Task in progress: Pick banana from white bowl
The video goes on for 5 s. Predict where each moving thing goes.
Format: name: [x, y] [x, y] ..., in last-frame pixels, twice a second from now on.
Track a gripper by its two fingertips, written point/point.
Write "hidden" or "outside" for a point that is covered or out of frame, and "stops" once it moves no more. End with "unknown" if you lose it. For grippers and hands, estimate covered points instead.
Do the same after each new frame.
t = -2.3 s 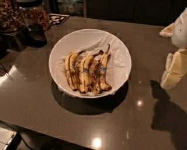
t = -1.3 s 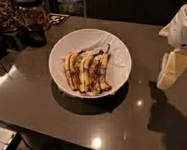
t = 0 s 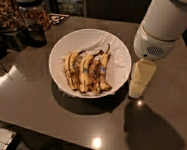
robot gripper: [134, 96]/[141, 42] [128, 95]/[137, 42] [112, 91]/[126, 41] [111, 92]/[125, 42] [108, 91]/[123, 44] [106, 92]/[122, 44] [104, 92]/[120, 43] [103, 93]/[118, 43] [101, 95]/[116, 43] [99, 94]/[115, 43] [91, 90]/[115, 45]

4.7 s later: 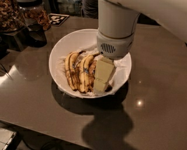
robot gripper: [98, 93]/[115, 43] [88, 88]/[114, 46] [83, 84]/[115, 46] [83, 80]/[117, 48] [83, 77]/[119, 50] [84, 76]/[118, 53] [87, 75]/[115, 57] [88, 75]/[115, 58] [90, 75]/[115, 60] [90, 76]/[115, 60] [89, 75]/[114, 60]

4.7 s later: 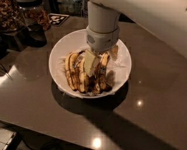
overripe banana with blue sticker: [103, 70] [103, 70] [103, 70] [103, 70] [103, 70] [103, 70] [103, 70] [103, 70] [104, 71] [106, 72] [108, 73]
robot gripper: [89, 76]/[115, 60] [89, 75]/[113, 60] [89, 74]/[112, 61] [91, 74]/[112, 62] [92, 75]/[113, 63] [93, 77]/[114, 65] [94, 77]/[112, 68] [95, 77]/[109, 71] [96, 77]/[107, 70] [97, 76]/[107, 68] [98, 76]/[107, 68]

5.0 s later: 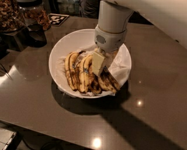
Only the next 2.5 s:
overripe banana with blue sticker: [108, 73] [106, 72] [108, 75] [109, 79] [111, 83] [115, 91]
robot gripper: [98, 76]/[107, 68] [96, 75]/[106, 67] [98, 77]/[108, 69] [100, 78]/[109, 70] [101, 81]/[112, 72] [105, 88]/[116, 78]

